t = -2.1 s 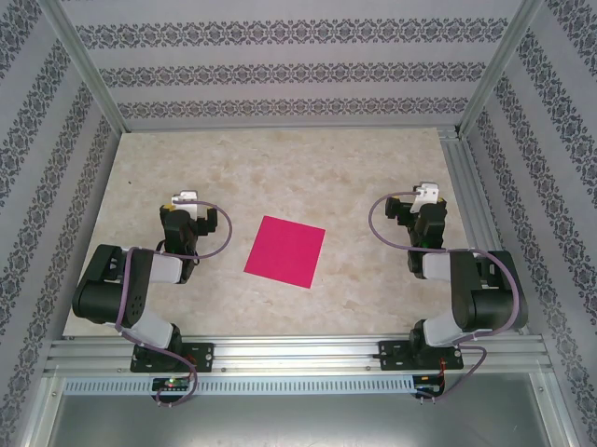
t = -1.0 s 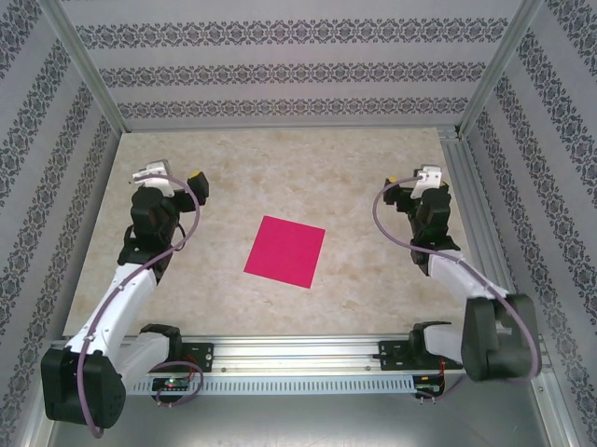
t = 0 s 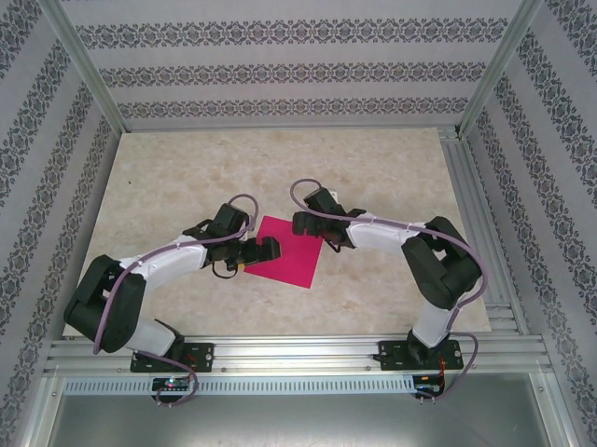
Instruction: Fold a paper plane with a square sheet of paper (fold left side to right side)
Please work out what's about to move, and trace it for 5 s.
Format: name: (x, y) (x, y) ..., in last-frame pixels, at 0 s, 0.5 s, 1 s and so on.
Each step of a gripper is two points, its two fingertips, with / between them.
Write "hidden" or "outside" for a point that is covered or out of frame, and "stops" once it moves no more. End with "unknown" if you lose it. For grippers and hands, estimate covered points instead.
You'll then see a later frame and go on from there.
pink square paper sheet: (285, 251) (285, 251) (285, 251) (284, 249) (289, 249) (328, 218) (341, 206) (337, 208) (334, 211) (325, 231) (311, 261)
robot's left gripper: (250, 263)/(277, 255) (253, 265)/(281, 257) (253, 266)/(281, 258) (255, 266)/(282, 259) (255, 254)/(281, 247) (256, 220)/(280, 220) (290, 193)/(304, 203) (308, 197)/(312, 211) (311, 205)/(311, 207) (303, 223)/(303, 224) (286, 262)/(287, 262)
robot's right gripper: (299, 224)/(329, 226) (295, 231)/(325, 233) (289, 236)/(319, 236) (284, 241)/(300, 243) (292, 241)/(299, 243) (330, 206)/(334, 207) (338, 202)/(340, 199) (337, 210)/(338, 206) (337, 210)/(338, 206) (347, 202)/(366, 195) (355, 218)/(383, 220)

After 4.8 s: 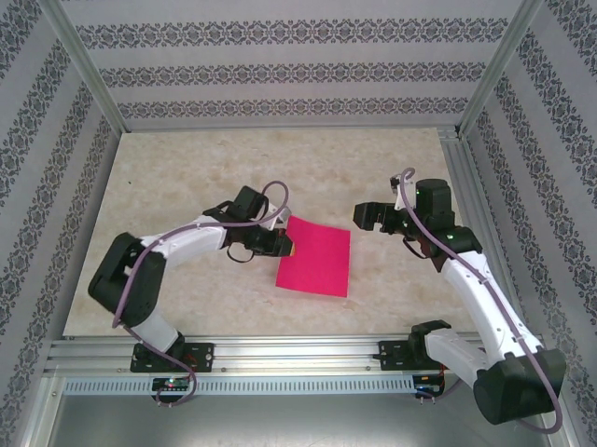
pink square paper sheet: (315, 258) (305, 266) (309, 265) (321, 265) stops
robot's left gripper: (293, 253)/(293, 253) (279, 260)/(288, 259) (286, 256)/(298, 254) (303, 251)/(315, 248) (309, 254)/(321, 252) (311, 252)/(323, 251) (294, 247)/(311, 245) (291, 259)/(309, 260) (299, 260)/(314, 261) stops
robot's right gripper: (355, 211)/(382, 212) (352, 230)/(378, 236) (334, 239)/(355, 245) (326, 229)/(339, 239) (318, 225)/(328, 235) (316, 235)/(320, 239) (327, 237)/(327, 237) (334, 242)/(335, 242) (341, 238)/(349, 244) (351, 237)/(362, 243) (351, 237)/(362, 244)

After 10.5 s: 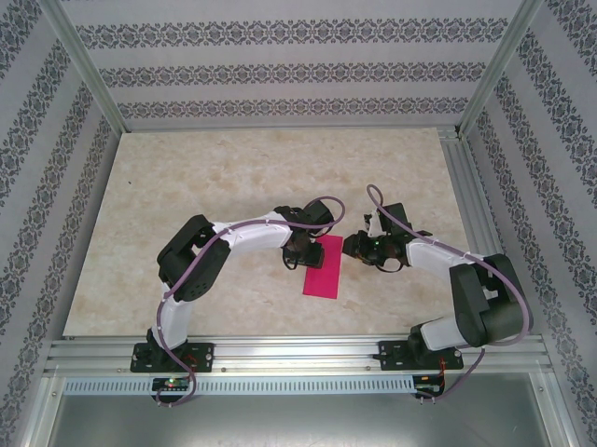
robot's left gripper: (302, 263)/(315, 265) (302, 263)/(315, 265) (302, 263)/(316, 265) (302, 263)/(316, 266) (302, 263)/(316, 266) (302, 263)/(316, 266) (299, 258)/(314, 260) (316, 253)/(326, 254) (306, 262)/(313, 263) (302, 264)/(309, 265) (302, 255)/(308, 256)
robot's right gripper: (342, 250)/(348, 254) (341, 250)/(348, 254) (341, 250)/(347, 254) (338, 253)/(344, 257) (334, 257)/(337, 259) stops

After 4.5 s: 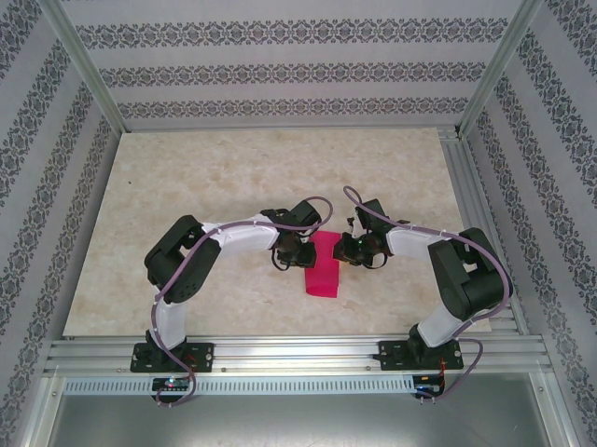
robot's left gripper: (302, 264)/(309, 265) (301, 255)/(308, 256) (309, 263)/(314, 263) (308, 264)/(313, 264) (307, 264)/(312, 264) (307, 264)/(312, 264) (307, 265)/(312, 266) (307, 273)/(311, 274) (307, 285)/(312, 286) (307, 292)/(311, 293) (301, 303)/(306, 304)
robot's right gripper: (333, 258)/(337, 259) (333, 258)/(336, 259) (333, 258)/(336, 259) (333, 255)/(337, 256) (324, 243)/(327, 245) (316, 245)/(318, 246) stops

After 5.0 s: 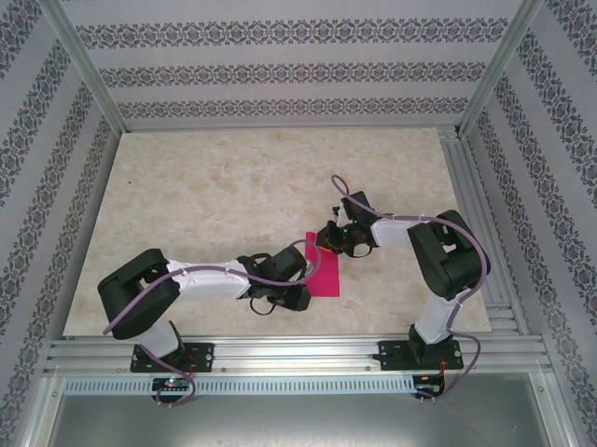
robot's left gripper: (301, 303)/(306, 304) (318, 270)/(323, 270) (318, 276)/(323, 277) (316, 280)/(320, 280) (316, 280)/(320, 280) (319, 276)/(324, 276) (321, 269)/(326, 269) (317, 265)/(322, 266) (310, 259)/(316, 259) (294, 240)/(300, 239) (284, 224)/(291, 224)
robot's right gripper: (316, 245)/(318, 246) (316, 245)/(318, 246) (316, 243)/(319, 245) (339, 226)/(342, 228) (335, 286)/(338, 287) (330, 290)/(333, 291) (331, 290)/(334, 291) (332, 287)/(335, 289) (333, 285)/(336, 286) (332, 284)/(335, 285) (337, 290)/(340, 291)

